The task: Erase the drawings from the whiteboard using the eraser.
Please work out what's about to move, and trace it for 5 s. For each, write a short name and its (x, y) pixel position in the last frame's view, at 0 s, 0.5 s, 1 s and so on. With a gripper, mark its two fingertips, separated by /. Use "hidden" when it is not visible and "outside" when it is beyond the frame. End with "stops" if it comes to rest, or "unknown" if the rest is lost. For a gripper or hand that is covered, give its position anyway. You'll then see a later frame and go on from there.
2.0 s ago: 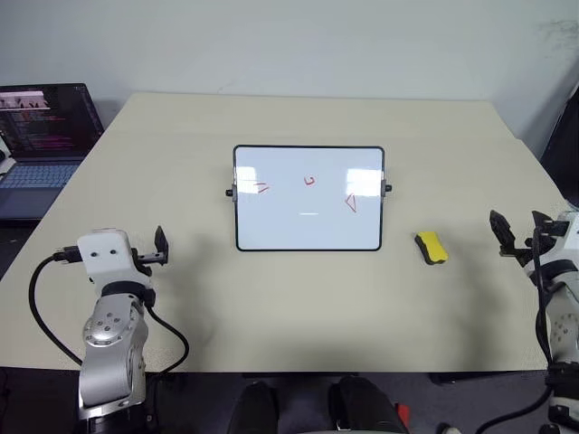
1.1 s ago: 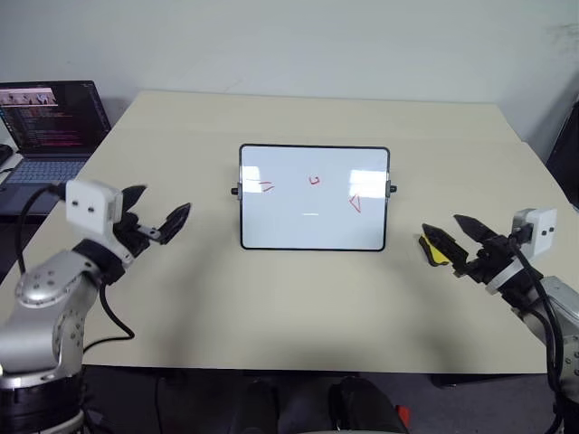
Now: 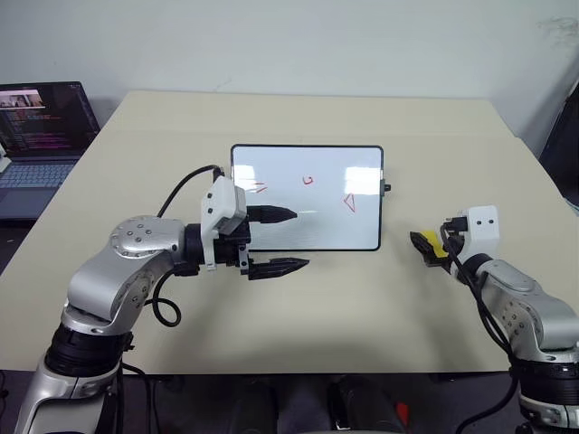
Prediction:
yellow and black eraser: (431, 248) (431, 248) (413, 231) (395, 215) (332, 193) (278, 180) (261, 189) hidden hidden hidden hidden
left gripper: (309, 261)/(298, 215) (303, 263)/(289, 220) (279, 254)/(258, 218) (255, 246)/(226, 216) (231, 239)/(198, 213) (223, 230)/(190, 204) (231, 234)/(201, 207) (234, 238)/(204, 210) (238, 238)/(210, 211) (242, 239)/(214, 211) (243, 238)/(215, 210)
right gripper: (410, 231)/(447, 227) (415, 235)/(438, 231) (396, 220)/(416, 212) (376, 205)/(394, 193) (313, 188)/(330, 173) (264, 181)/(279, 166) (249, 191)/(265, 178) (245, 193)/(262, 180) (252, 197)/(269, 184) (259, 191)/(276, 178) (262, 196)/(279, 184)

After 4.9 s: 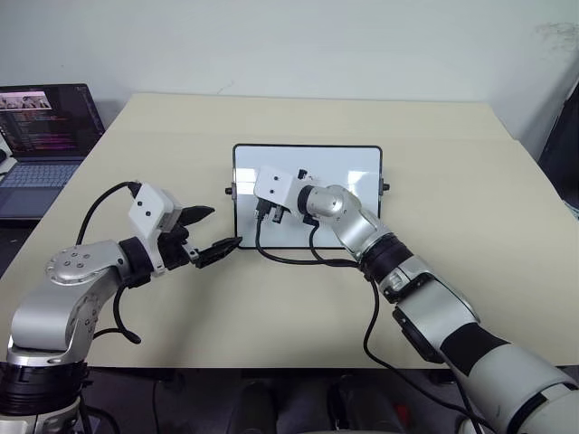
yellow and black eraser: hidden hidden hidden hidden (264, 186) (279, 186) (295, 185) (303, 193) (311, 197) (316, 182) (326, 184)
left gripper: (243, 238)/(215, 210) (243, 238)/(215, 210) (243, 237)/(215, 209) (243, 237)/(215, 209) (247, 235)/(220, 207) (253, 233)/(227, 204) (259, 230)/(234, 200) (264, 228)/(240, 197) stops
right gripper: (261, 196)/(279, 184) (265, 197)/(282, 184) (250, 187)/(267, 175) (246, 192)/(263, 179) (253, 188)/(270, 175) (268, 186)/(285, 174) (283, 184)/(300, 173) (292, 193)/(309, 182) (300, 196)/(317, 185) (306, 180)/(323, 170) (312, 181)/(329, 169)

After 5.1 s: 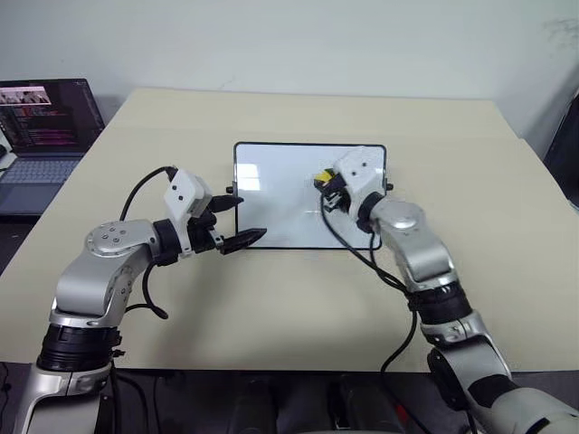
yellow and black eraser: (328, 185) (380, 245) (357, 208) (353, 215) (362, 205) (357, 203) (353, 201) (361, 221) (404, 236) (442, 251) (442, 251)
left gripper: (268, 230)/(244, 200) (281, 236)/(261, 204) (288, 237)/(269, 204) (288, 237)/(269, 205) (288, 237)/(269, 205) (287, 238)/(268, 206) (287, 238)/(267, 207) (299, 247)/(283, 212) (333, 267)/(324, 225) (362, 286)/(360, 236) (333, 271)/(321, 229)
right gripper: (314, 183)/(330, 169) (362, 239)/(379, 225) (343, 206)/(360, 193) (340, 214)/(357, 202) (350, 205)/(367, 193) (346, 202)/(363, 191) (342, 199)/(359, 188) (348, 218)/(366, 207) (389, 229)/(409, 221) (426, 239)/(450, 232) (411, 234)/(444, 225)

